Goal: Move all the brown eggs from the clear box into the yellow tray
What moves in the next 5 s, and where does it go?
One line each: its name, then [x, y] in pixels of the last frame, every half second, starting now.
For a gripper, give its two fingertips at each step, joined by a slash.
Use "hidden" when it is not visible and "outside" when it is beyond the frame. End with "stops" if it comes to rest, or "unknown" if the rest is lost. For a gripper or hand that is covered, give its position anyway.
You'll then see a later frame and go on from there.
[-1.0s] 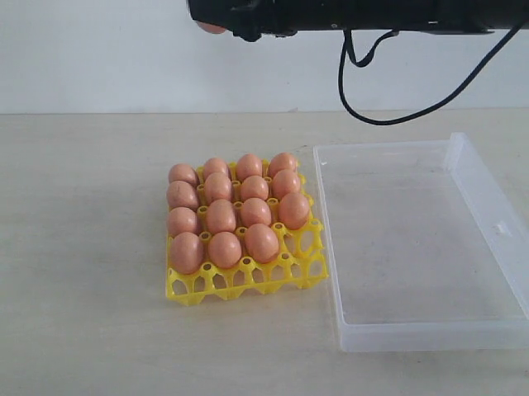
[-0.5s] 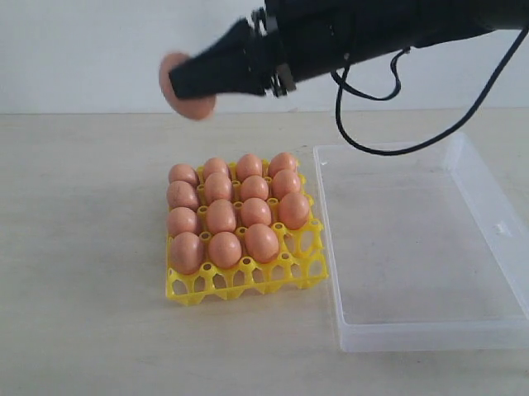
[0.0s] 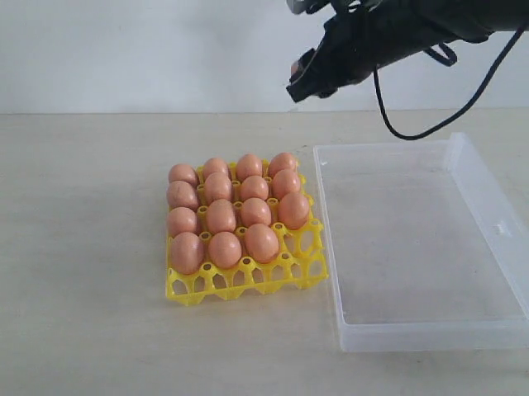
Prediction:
brown egg: [307, 75] hidden hidden hidden [293, 224] [294, 225] [295, 228] [299, 238] stops
robot's right gripper: [296, 81]/[319, 63] outside [228, 94]/[249, 94] [261, 193]/[283, 183] [281, 230]/[304, 218] [283, 234]/[305, 220] [283, 237]/[305, 221] [281, 243]/[307, 223] [348, 135]/[350, 134] outside outside

